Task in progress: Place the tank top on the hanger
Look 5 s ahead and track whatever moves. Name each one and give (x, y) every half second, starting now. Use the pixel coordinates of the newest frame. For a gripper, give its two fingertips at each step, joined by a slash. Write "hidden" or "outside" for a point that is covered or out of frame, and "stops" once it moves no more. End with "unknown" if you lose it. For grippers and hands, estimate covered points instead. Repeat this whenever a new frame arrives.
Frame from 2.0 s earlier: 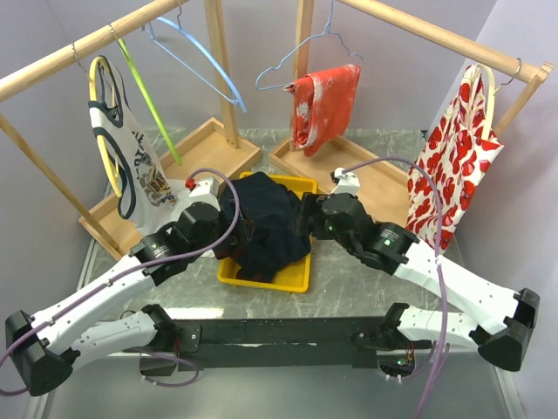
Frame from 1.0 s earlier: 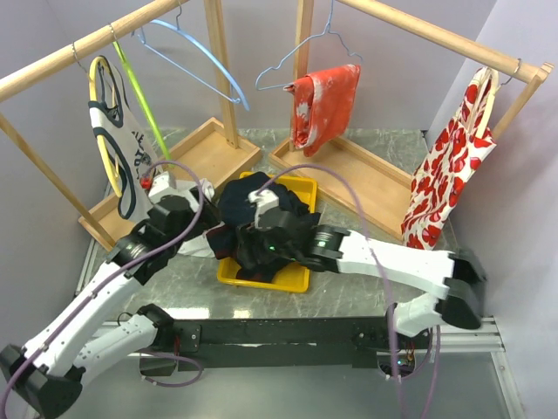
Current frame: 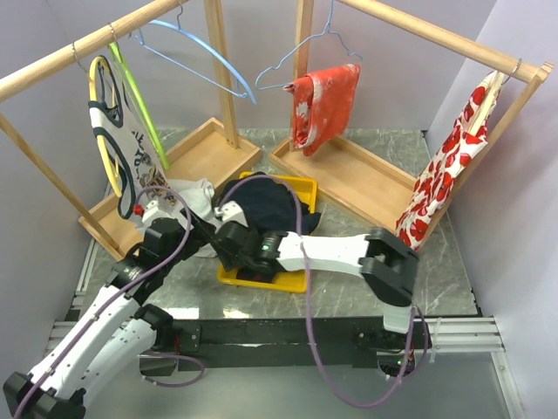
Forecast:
navy tank top: (263, 226) (263, 226) (264, 226) (265, 226) (263, 219) (266, 192) (264, 168) (260, 220) (258, 227) stops
robot's left gripper: (189, 244)/(213, 228) (204, 250)/(221, 237) (216, 244)/(218, 243) (213, 230)/(213, 230) (209, 209)/(209, 209) (194, 148)/(194, 147) (186, 81)/(186, 81) (250, 169)/(250, 169) (231, 181)/(231, 181) (221, 172)/(221, 172) (220, 174)/(220, 174)
robot's right gripper: (225, 258)/(245, 246) (227, 258)/(242, 250) (235, 263)/(249, 256) (239, 265)/(255, 257) (261, 234)/(261, 234) (303, 138)/(303, 138) (321, 91)/(321, 91) (311, 212)/(328, 215) (274, 247)/(291, 244) (259, 251)/(272, 249) (253, 257)/(255, 256)

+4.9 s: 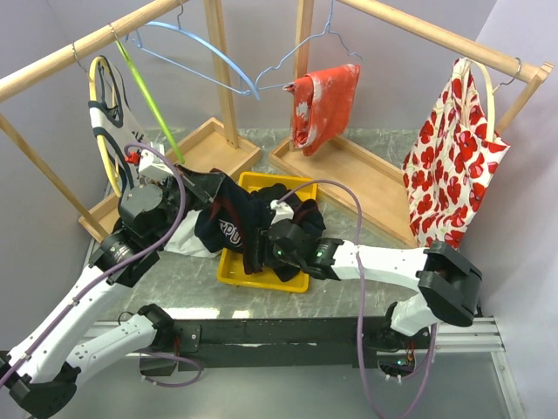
robot's left gripper: (221, 174)/(221, 174) (216, 171)/(216, 171) (237, 174)/(238, 174) (236, 184)/(257, 179) (240, 153)/(260, 158) (141, 87)/(176, 68) (132, 92)/(165, 80) (108, 91)/(140, 78) (129, 101)/(151, 94) (140, 100)/(144, 99) (135, 95)/(139, 94)
robot's right gripper: (249, 257)/(262, 254) (284, 228)/(284, 228) (327, 190)/(327, 190) (318, 194)/(318, 194) (318, 192)/(318, 192) (311, 193)/(316, 194) (309, 196)/(318, 198) (307, 197)/(316, 198) stops

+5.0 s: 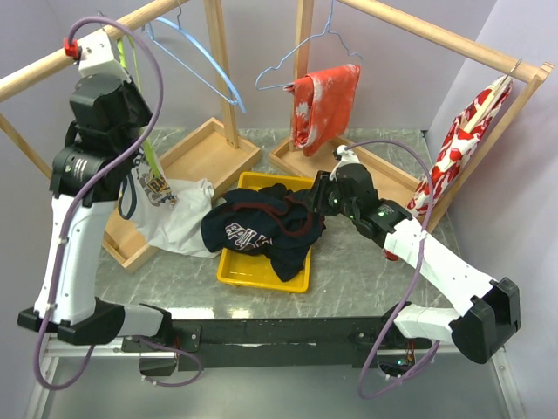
green hanger: (140, 107) (152, 129) (150, 174) (181, 222) (214, 237) (230, 235) (243, 229) (254, 224) (270, 207) (287, 204) (293, 213)
robot's left gripper: (134, 96)/(139, 95) (148, 126)/(152, 125) (141, 174)/(145, 174) (172, 225)/(175, 226) (199, 243)/(202, 245) (218, 240)/(220, 242) (229, 226)/(232, 228) (237, 230)/(239, 233) (249, 213)/(252, 215) (271, 217)/(273, 218) (282, 222)/(283, 224)
robot's right gripper: (304, 199)/(313, 199) (303, 198)/(315, 199) (309, 200)/(325, 201) (303, 214)/(320, 213) (313, 212)/(318, 212) (315, 208)/(315, 208) (311, 210)/(311, 210) (303, 188)/(303, 188) (301, 188)/(301, 188) (312, 189)/(317, 189) (295, 200)/(314, 192)

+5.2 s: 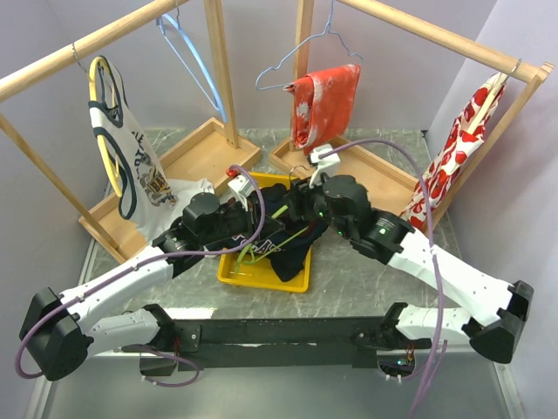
navy tank top: (270, 227) (271, 227) (275, 227) (281, 226) (282, 226) (282, 225) (282, 224) (282, 222) (282, 221) stops
green hanger: (295, 216) (297, 216) (302, 224) (318, 227) (318, 224) (322, 220) (332, 209) (339, 197) (337, 193) (333, 187) (331, 183)
robot's left gripper: (282, 223)/(283, 225) (282, 226)/(284, 227) (268, 209)/(285, 217) (236, 211)/(256, 208) (234, 217)/(257, 213) (248, 205)/(248, 205) (239, 194)/(239, 194) (234, 198)/(234, 197) (235, 204)/(235, 204) (241, 193)/(241, 193) (237, 191)/(237, 191)
robot's right gripper: (285, 197)/(303, 189) (289, 189)/(300, 185) (299, 197)/(299, 197) (320, 195)/(320, 195) (324, 193)/(324, 193) (329, 189)/(329, 189) (339, 180)/(339, 180) (346, 166)/(346, 166) (343, 163)/(343, 163) (345, 157)/(345, 157) (350, 152)/(350, 152)

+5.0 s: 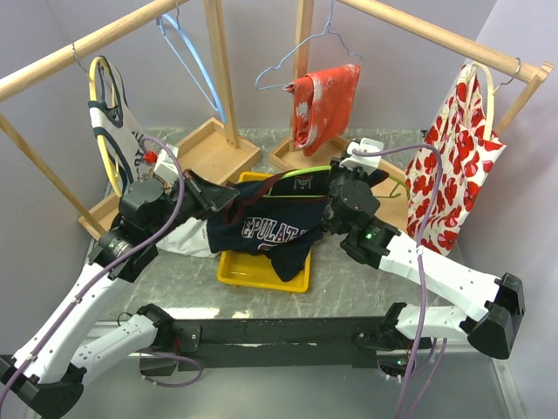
navy tank top: (282, 217) (283, 218) (283, 219) (280, 219) (276, 220) (274, 222) (277, 212) (282, 218) (282, 252) (281, 256) (279, 257)
green hanger: (331, 183) (333, 184) (328, 185) (312, 189) (300, 190) (291, 191) (286, 174) (277, 174) (265, 210) (259, 219) (253, 221)
robot's left gripper: (237, 191)/(237, 191) (238, 203)/(238, 203) (249, 202)/(249, 202) (246, 182)/(247, 181) (255, 181)/(256, 180) (253, 185)/(264, 179) (252, 180)/(255, 198) (160, 148)/(168, 186) (173, 167)/(191, 186) (208, 202)/(225, 212) (216, 214)/(233, 224)
robot's right gripper: (350, 152)/(350, 152) (351, 154)/(351, 154) (352, 155)/(352, 155) (342, 159)/(342, 159) (326, 153)/(326, 153) (306, 161)/(306, 161) (310, 143)/(310, 143) (360, 34)/(360, 34) (273, 162)/(273, 162) (261, 176)/(261, 176) (250, 182)/(250, 182)

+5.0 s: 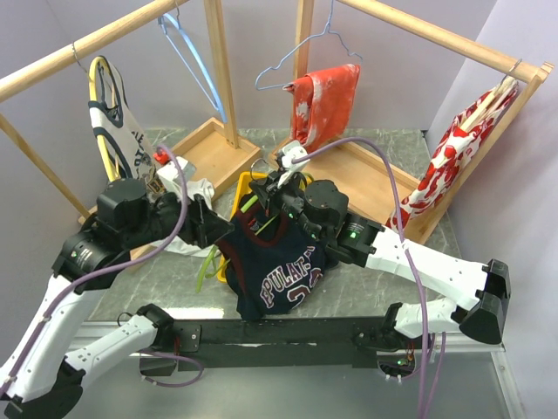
navy tank top: (279, 257) (280, 257) (280, 257) (269, 252) (250, 233) (230, 212) (216, 195) (208, 191) stops
green hanger: (253, 221) (252, 220) (252, 220) (225, 216) (194, 195) (175, 155) (160, 121) (144, 106) (141, 105) (142, 107) (141, 109)
robot's left gripper: (217, 215)/(233, 225) (229, 226)/(238, 232) (234, 234)/(236, 235) (215, 238)/(218, 239) (184, 208)/(188, 207) (175, 155)/(179, 153) (161, 119)/(165, 118) (141, 103)/(146, 102) (148, 104)/(152, 102) (134, 109)/(164, 99) (119, 115)/(161, 103)
robot's right gripper: (250, 182)/(250, 182) (247, 184)/(247, 184) (247, 185)/(248, 184) (245, 185)/(268, 170) (256, 185)/(280, 172) (259, 187)/(283, 175) (262, 177)/(287, 164) (260, 182)/(285, 169) (260, 181)/(286, 168) (262, 188)/(288, 175) (262, 197)/(287, 184)

